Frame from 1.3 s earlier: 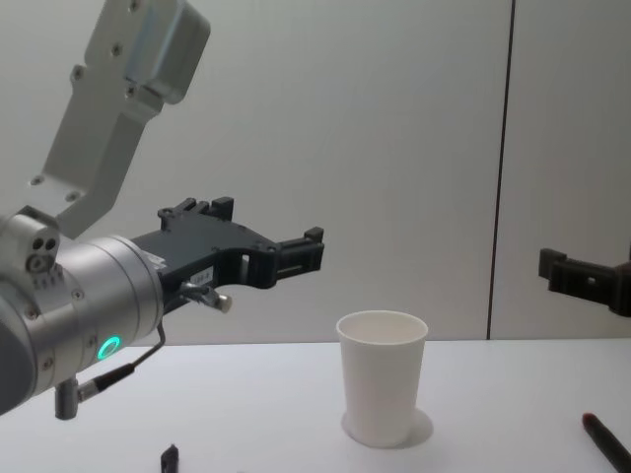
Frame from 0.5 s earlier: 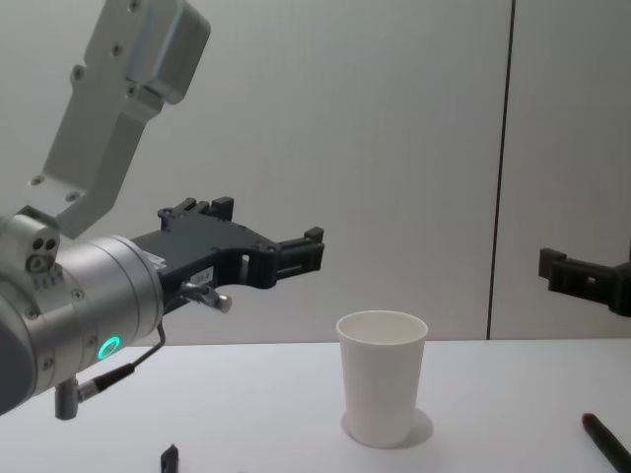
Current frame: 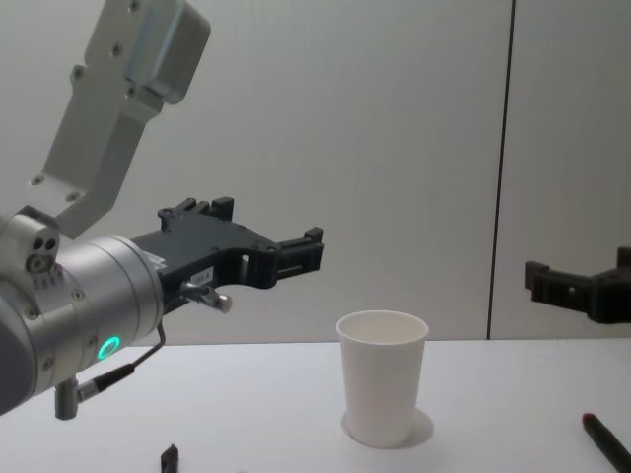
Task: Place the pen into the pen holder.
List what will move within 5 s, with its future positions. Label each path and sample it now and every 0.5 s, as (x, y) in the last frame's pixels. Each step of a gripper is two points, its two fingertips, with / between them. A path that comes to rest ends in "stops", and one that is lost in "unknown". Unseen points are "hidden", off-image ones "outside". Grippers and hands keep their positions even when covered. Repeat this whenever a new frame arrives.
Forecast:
right gripper: (530, 272)/(623, 256) (538, 295)/(626, 282) (546, 318)/(629, 307) (553, 339)/(629, 330) (555, 351)/(629, 346) (560, 371)/(629, 369) (559, 388)/(629, 389) (548, 399)/(629, 404) (553, 406)/(629, 410) (562, 411)/(619, 413) (563, 398)/(606, 398)

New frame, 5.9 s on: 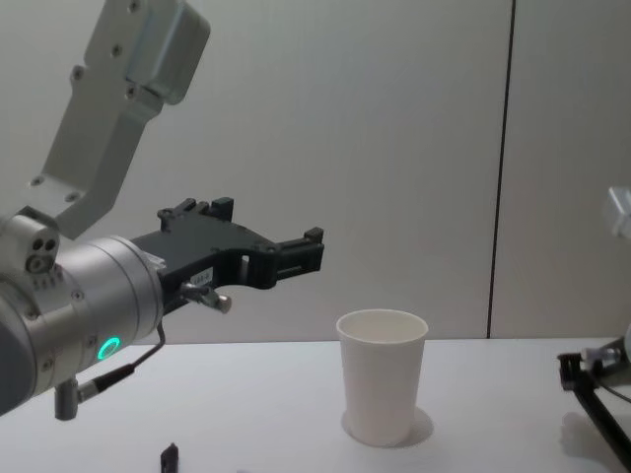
black marker with red ends: (606, 427) (585, 373) (552, 314) (504, 252) (442, 211) (395, 212) (378, 235) (371, 267) (371, 305) (372, 343) (369, 357)
right gripper: (566, 375)/(582, 372) (546, 321)/(561, 318) (515, 260)/(529, 256) (470, 195)/(486, 190) (412, 151)/(429, 145) (367, 151)/(384, 145) (349, 175)/(367, 169) (338, 194)/(367, 185) (331, 210)/(379, 196) (323, 225)/(391, 207) (335, 216)/(409, 199)

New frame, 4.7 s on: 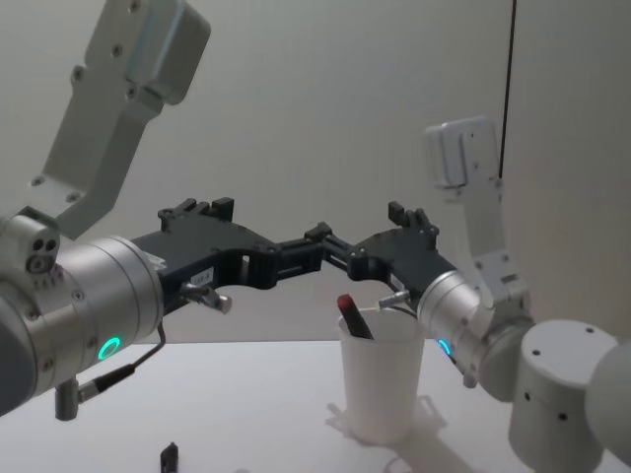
left gripper: (225, 205)/(315, 237) (225, 205)/(315, 237) (225, 205)/(315, 237) (225, 205)/(315, 237) (225, 205)/(315, 237) (225, 205)/(315, 237) (224, 218)/(314, 250) (215, 268)/(306, 297) (191, 344)/(284, 366) (154, 421)/(250, 437) (126, 465)/(222, 471)
right gripper: (320, 232)/(395, 211) (345, 206)/(418, 190) (390, 198)/(463, 184) (445, 224)/(522, 206) (488, 260)/(567, 238) (514, 293)/(594, 268) (526, 309)/(606, 282) (530, 314)/(610, 286) stops

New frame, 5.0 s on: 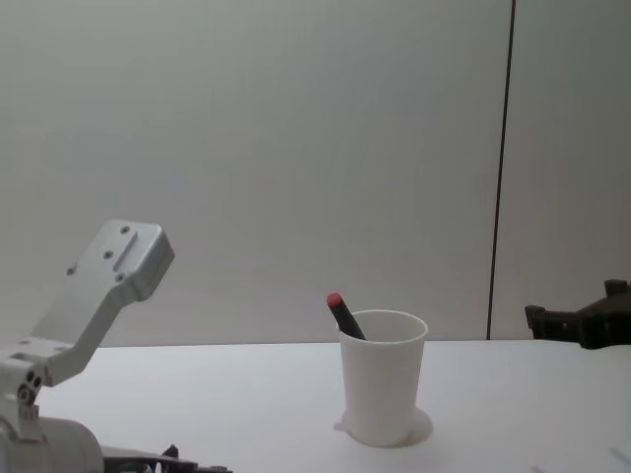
black and silver ballpoint pen: (170, 471) (170, 471) (170, 471) (170, 471) (170, 471) (190, 471) (171, 462) (176, 406) (209, 342) (273, 284) (331, 263)
left gripper: (126, 465)/(222, 471) (124, 471)/(220, 471) (119, 471)/(214, 471) (117, 471)/(211, 471) (143, 471)/(189, 471) (164, 471)/(175, 471) (145, 471)/(157, 471) (149, 422)/(164, 427) (179, 361)/(196, 369) (239, 302)/(255, 312) (297, 274)/(312, 287)

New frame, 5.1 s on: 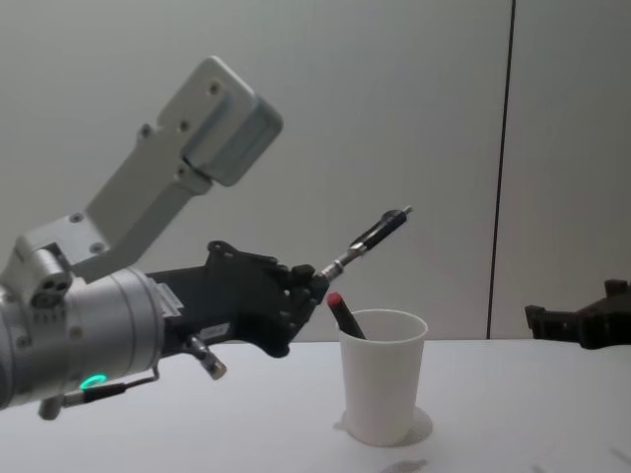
black and silver ballpoint pen: (342, 262) (375, 263) (392, 264) (397, 264) stops
left gripper: (309, 272)/(323, 285) (339, 274)/(354, 287) (355, 275)/(370, 288) (361, 275)/(374, 288) stops
right gripper: (531, 315)/(611, 288) (531, 315)/(611, 288) (530, 313)/(610, 286) (525, 308)/(603, 288) (513, 300)/(584, 295) (494, 285)/(554, 298) (473, 263)/(525, 291) (452, 241)/(496, 285) (436, 224)/(473, 278) (426, 215)/(460, 271) (422, 213)/(448, 259)

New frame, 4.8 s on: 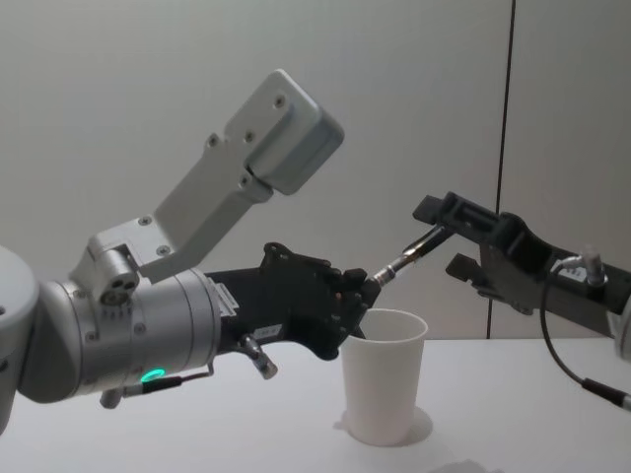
black and silver ballpoint pen: (398, 264) (398, 264) (400, 263) (401, 261) (404, 250) (422, 222) (431, 217) (422, 235) (402, 258) (383, 334) (379, 352)
left gripper: (362, 275)/(376, 288) (362, 275)/(376, 288) (361, 273)/(379, 290) (353, 263)/(391, 302) (343, 254)/(402, 315) stops
right gripper: (420, 210)/(453, 266) (426, 217)/(442, 249) (431, 220)/(438, 238) (432, 218)/(438, 233) (435, 199)/(441, 211) (446, 169)/(453, 177) (447, 166)/(455, 170) (433, 184)/(442, 185) (409, 206)/(418, 205) (385, 221)/(412, 221) (375, 223)/(417, 224)

